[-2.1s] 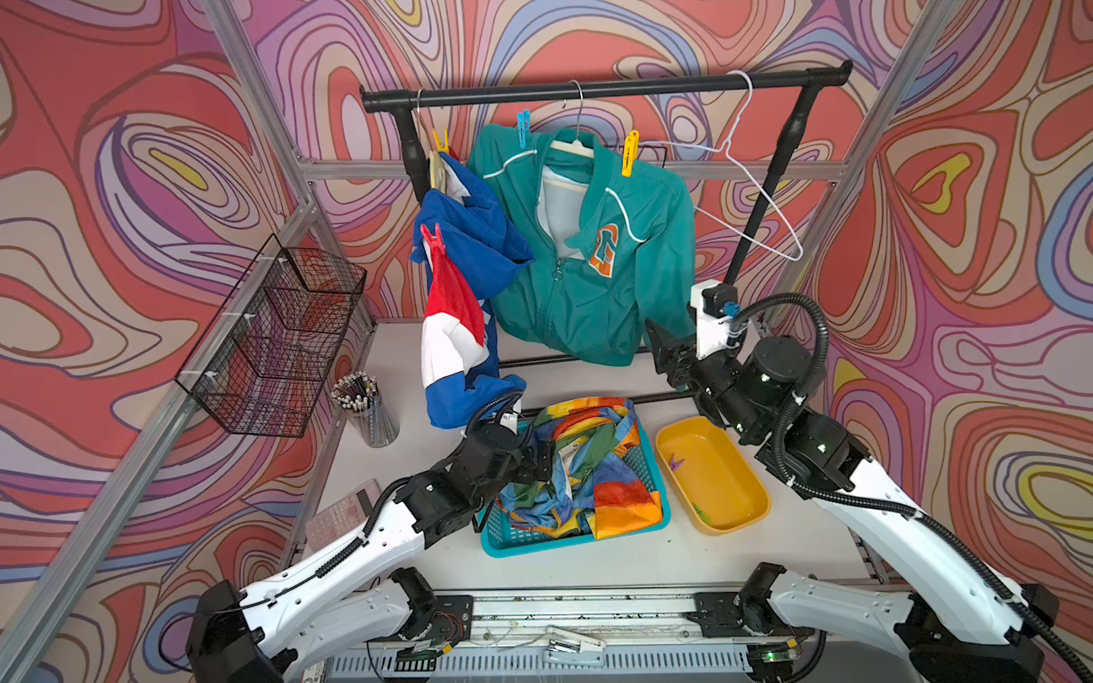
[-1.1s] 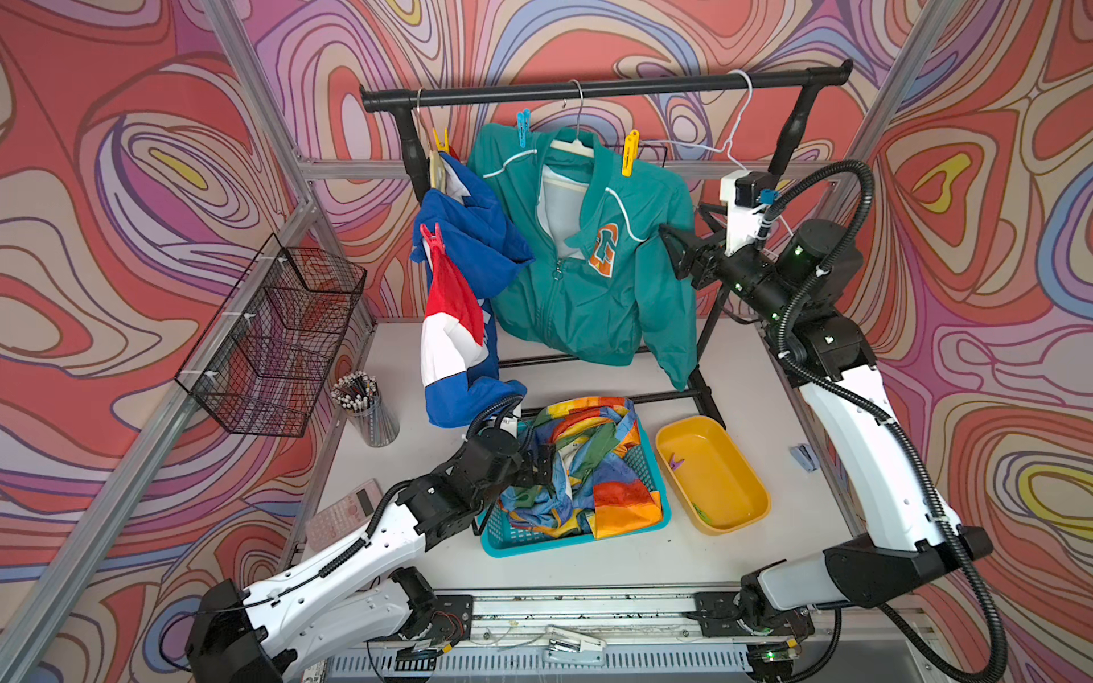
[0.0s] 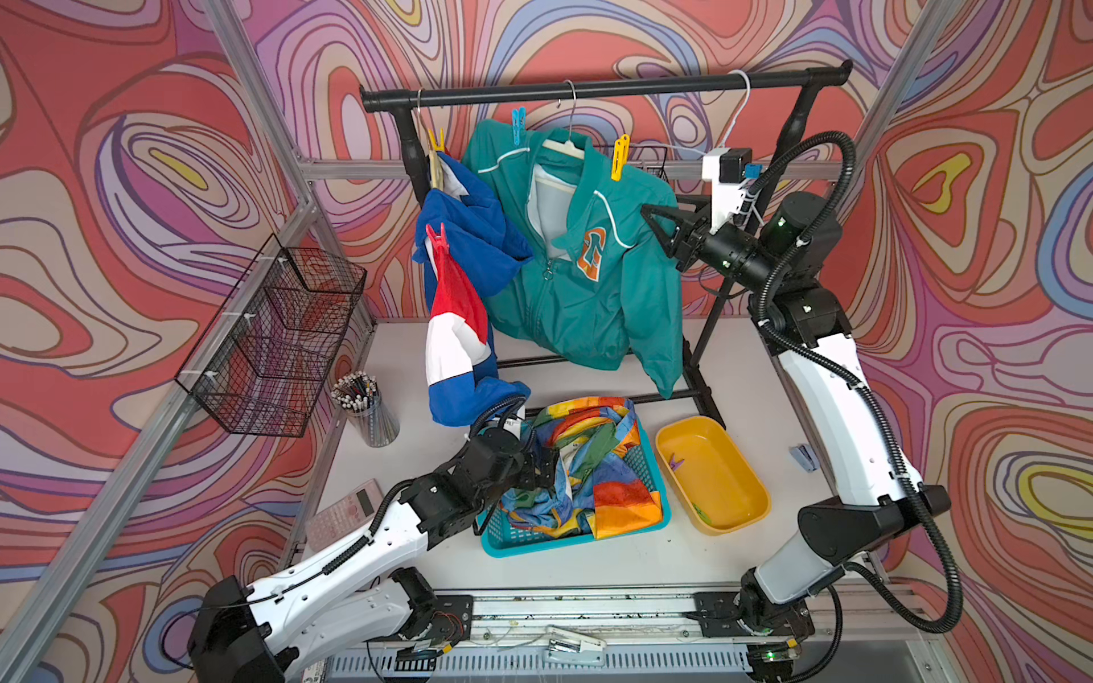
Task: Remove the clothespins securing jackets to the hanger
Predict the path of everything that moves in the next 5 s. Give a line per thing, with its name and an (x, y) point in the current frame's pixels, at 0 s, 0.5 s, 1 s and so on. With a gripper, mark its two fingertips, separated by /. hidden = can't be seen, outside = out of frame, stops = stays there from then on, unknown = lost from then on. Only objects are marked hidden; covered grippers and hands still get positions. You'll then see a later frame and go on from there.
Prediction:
teal jacket on hanger: (581, 251) (577, 251) (576, 253) (611, 256) (615, 259) (597, 257) (587, 256) (611, 266) (620, 267) (611, 252) (614, 245)
yellow clothespin: (620, 157) (615, 157) (615, 160) (656, 159) (660, 159) (635, 162) (624, 164) (640, 154) (648, 142) (647, 131) (654, 124)
blue clothespin: (517, 126) (514, 126) (517, 125) (569, 119) (574, 121) (555, 120) (546, 120) (562, 124) (571, 123) (568, 111) (571, 101)
robot's right gripper: (643, 208)/(655, 200) (639, 209)/(648, 202) (641, 209)/(641, 209) (686, 208)/(686, 208) (675, 215)/(689, 209) (643, 219)/(656, 212) (639, 215)/(639, 215) (669, 199)/(669, 199) (671, 178)/(671, 178) (669, 166)/(669, 166) (673, 160)/(673, 160)

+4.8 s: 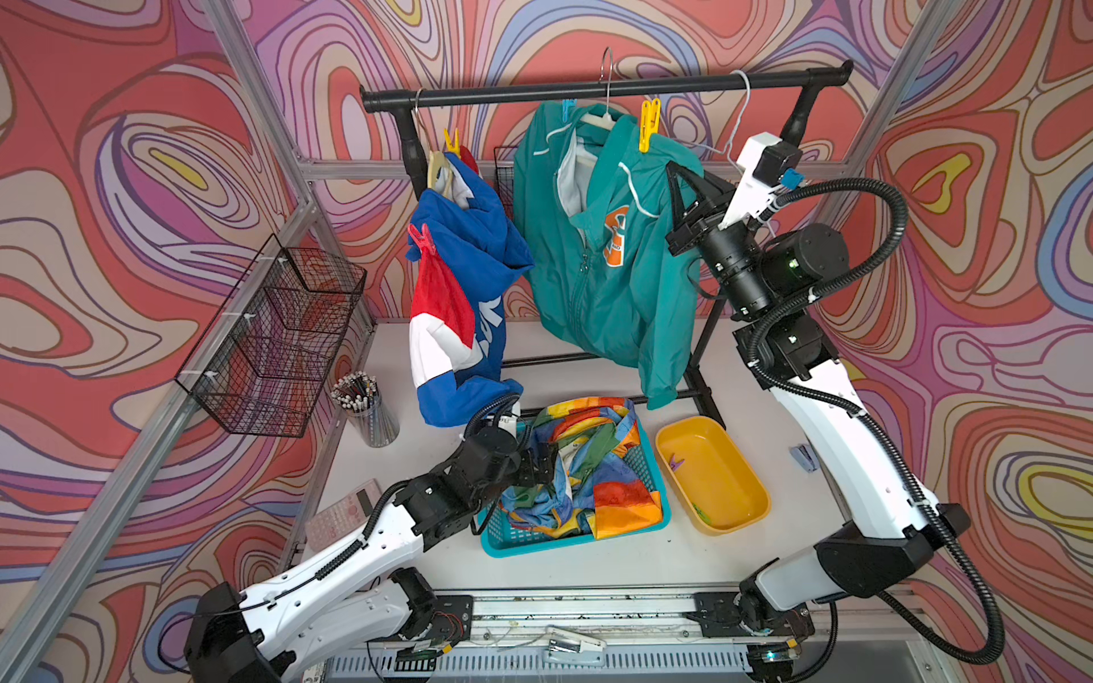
teal jacket on hanger: (611, 244) (618, 246) (623, 258) (628, 291) (643, 322) (675, 350) (700, 373) (703, 376) (661, 388) (634, 402) (618, 414)
yellow clothespin: (649, 125) (659, 124) (666, 136) (665, 174) (679, 211) (721, 245) (753, 273) (760, 278) (719, 286) (683, 298) (654, 311)
blue clothespin: (569, 104) (573, 98) (576, 108) (576, 152) (586, 189) (618, 213) (641, 235) (645, 239) (598, 255) (569, 276) (554, 297)
robot's left gripper: (515, 443)/(556, 446) (515, 443)/(556, 446) (515, 443)/(556, 445) (516, 444)/(557, 446) (533, 411)/(576, 421) (546, 364)/(593, 374) (562, 339)/(600, 346) (603, 348)/(603, 348) (565, 367)/(565, 367) (534, 425)/(535, 425) (533, 433)/(563, 445)
robot's right gripper: (673, 161)/(673, 161) (679, 161)/(679, 161) (689, 175)/(689, 175) (685, 212)/(685, 212) (705, 240)/(705, 240) (751, 280)/(751, 280) (786, 314)/(786, 314) (790, 320)/(790, 320) (766, 319)/(766, 319) (675, 345)/(675, 345) (672, 346)/(672, 346)

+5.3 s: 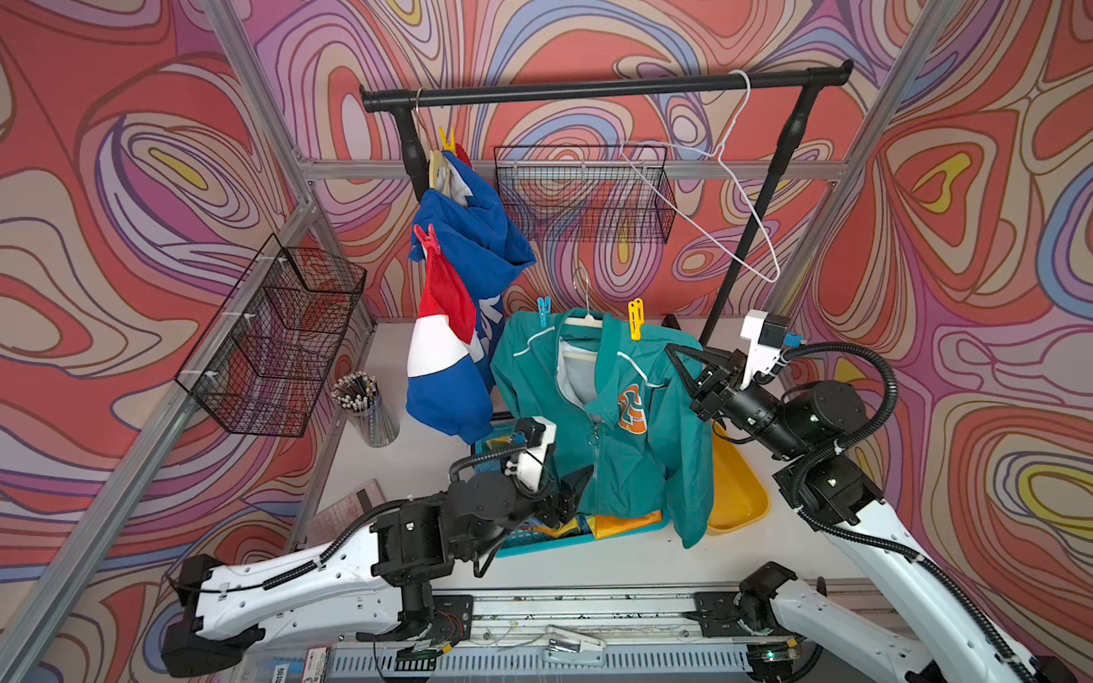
teal jacket on hanger: (608, 422) (601, 423) (589, 413) (565, 422) (555, 441) (560, 451) (566, 454) (572, 461) stops
yellow clothespin: (635, 319) (634, 316) (627, 312) (591, 332) (573, 365) (585, 382) (593, 387) (597, 399) (600, 404) stops
blue clothespin: (543, 311) (543, 309) (533, 306) (497, 334) (487, 364) (509, 375) (524, 374) hidden hidden hidden hidden
robot's left gripper: (559, 447)/(594, 469) (659, 479)/(700, 515) (665, 460)/(670, 462) (610, 451)/(611, 451) (575, 459)/(576, 459) (577, 475)/(607, 492) (569, 476)/(601, 498) (520, 402)/(557, 412) (558, 382)/(580, 388) (571, 380)/(573, 381) (573, 384)/(574, 385)
robot's right gripper: (668, 343)/(668, 343) (665, 340)/(665, 340) (658, 338)/(658, 338) (625, 351)/(625, 351) (595, 383)/(595, 383) (616, 407)/(616, 407) (620, 410)/(620, 410) (625, 424)/(625, 424) (626, 429)/(626, 429) (629, 429)/(629, 429) (628, 409)/(649, 393)

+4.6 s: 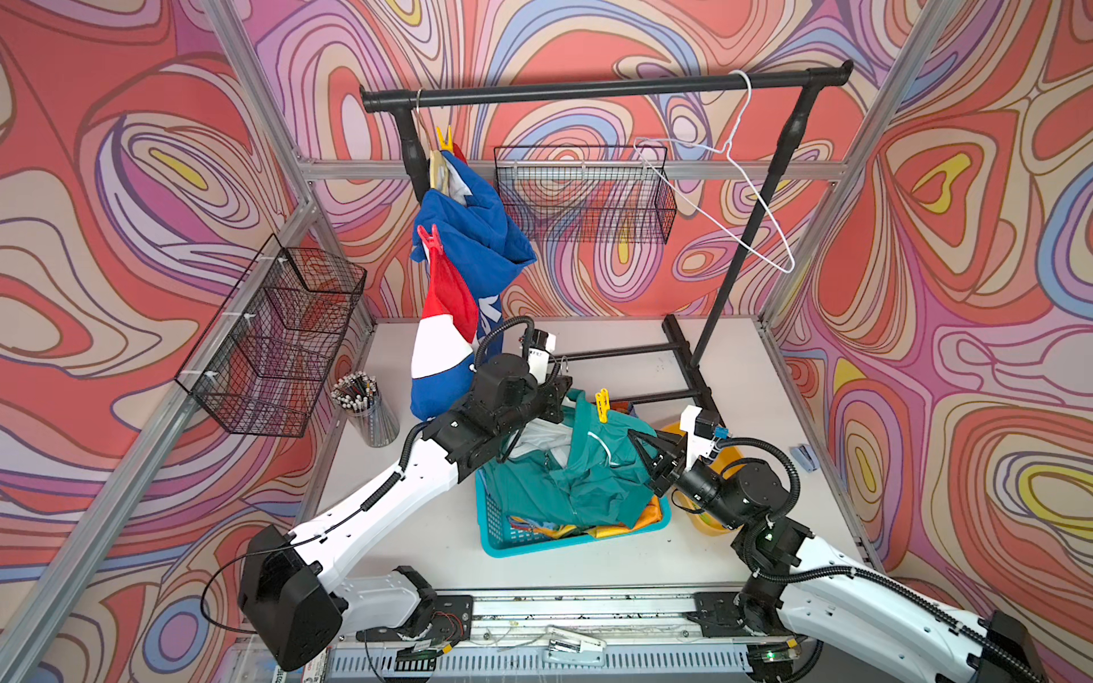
yellow clothespin: (603, 405) (606, 412) (609, 419) (613, 424) (619, 418) (625, 412) (635, 406) hidden hidden (687, 482) hidden
robot's left gripper: (571, 381)/(572, 381) (577, 387)/(578, 388) (578, 389)/(580, 389) (578, 388)/(579, 388) (577, 387)/(578, 388) (580, 387)/(582, 387) (582, 395)/(583, 396) stops
robot's right gripper: (628, 429)/(629, 429) (627, 398)/(649, 382) (599, 406)/(618, 396) (600, 416)/(609, 411) (602, 413)/(606, 411) (627, 401)/(630, 400) (652, 393)/(655, 392) (705, 436)/(707, 437) (682, 445)/(708, 451) (671, 397)/(696, 394) (623, 438)/(639, 425)

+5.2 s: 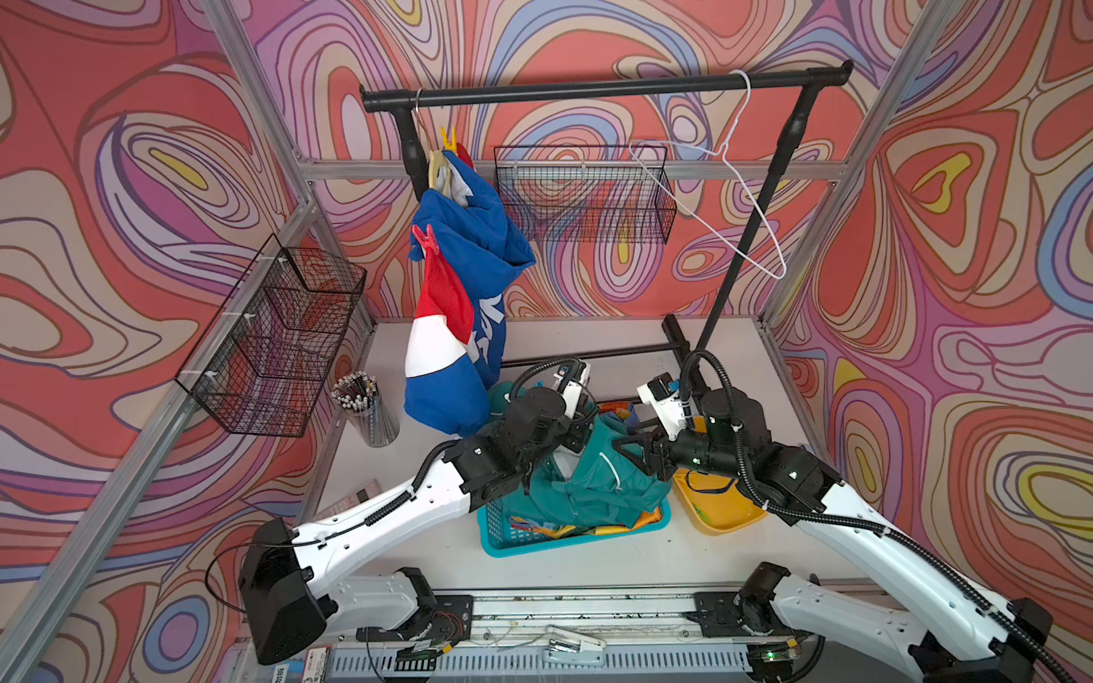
teal jacket on hanger: (581, 466) (579, 462) (573, 459) (568, 457) (567, 455) (567, 454) (567, 453) (567, 450) stops
robot's left gripper: (586, 397)/(587, 398) (589, 396)/(590, 397) (556, 375)/(595, 394) (520, 373)/(557, 375) (521, 382)/(549, 375) (530, 386)/(555, 378) (532, 388)/(553, 379) (534, 388)/(550, 380) (530, 387)/(545, 378) (529, 390)/(542, 380) (526, 391)/(536, 381)
robot's right gripper: (613, 444)/(626, 433) (614, 449)/(615, 448) (628, 446)/(628, 446) (620, 449)/(620, 449) (615, 447)/(615, 447) (609, 447)/(609, 447) (610, 447)/(610, 447) (609, 448)/(609, 448) (605, 449)/(605, 449) stops

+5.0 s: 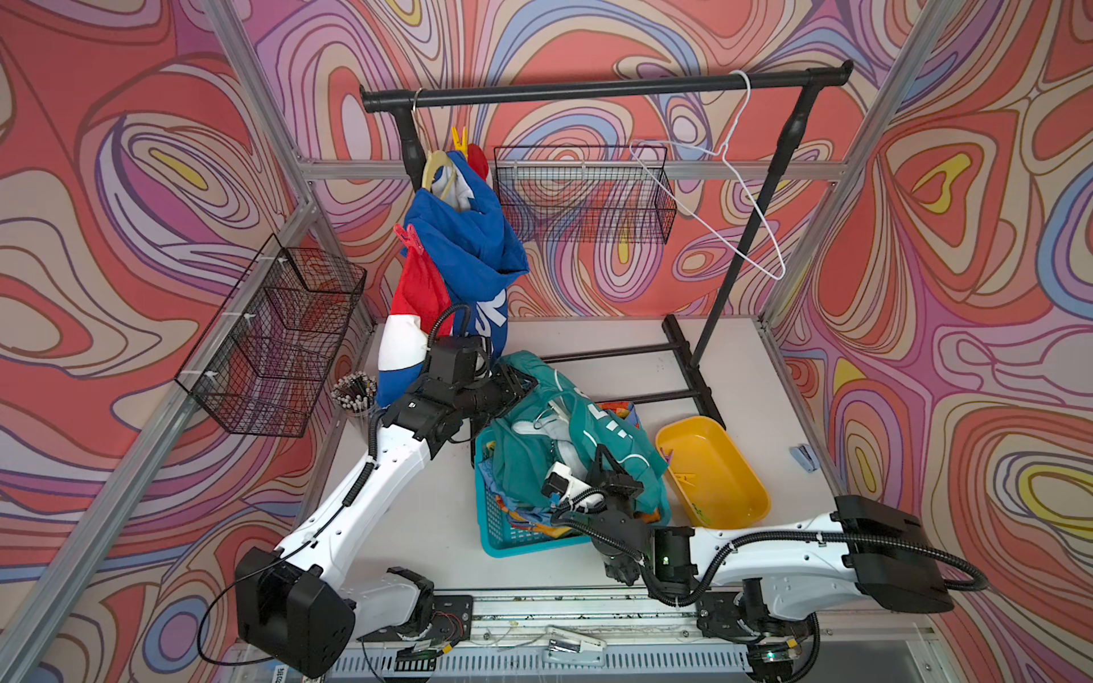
teal jacket on hanger: (564, 444) (564, 444) (564, 444) (564, 444) (564, 443) (566, 436) (569, 426) (569, 418) stops
robot's left gripper: (526, 391)/(536, 381) (526, 388)/(533, 381) (525, 388)/(530, 382) (525, 389)/(530, 384) (519, 384)/(524, 379) (526, 405)/(532, 401) (558, 443)/(566, 444) (635, 503)/(644, 510) (701, 518)/(709, 527) (720, 489)/(727, 497) (712, 491)/(732, 515)
robot's right gripper: (599, 447)/(599, 447) (597, 448)/(597, 448) (598, 448)/(598, 448) (600, 451)/(600, 451) (607, 454)/(607, 454) (609, 428)/(609, 428) (613, 414)/(613, 414) (618, 401)/(618, 401) stops

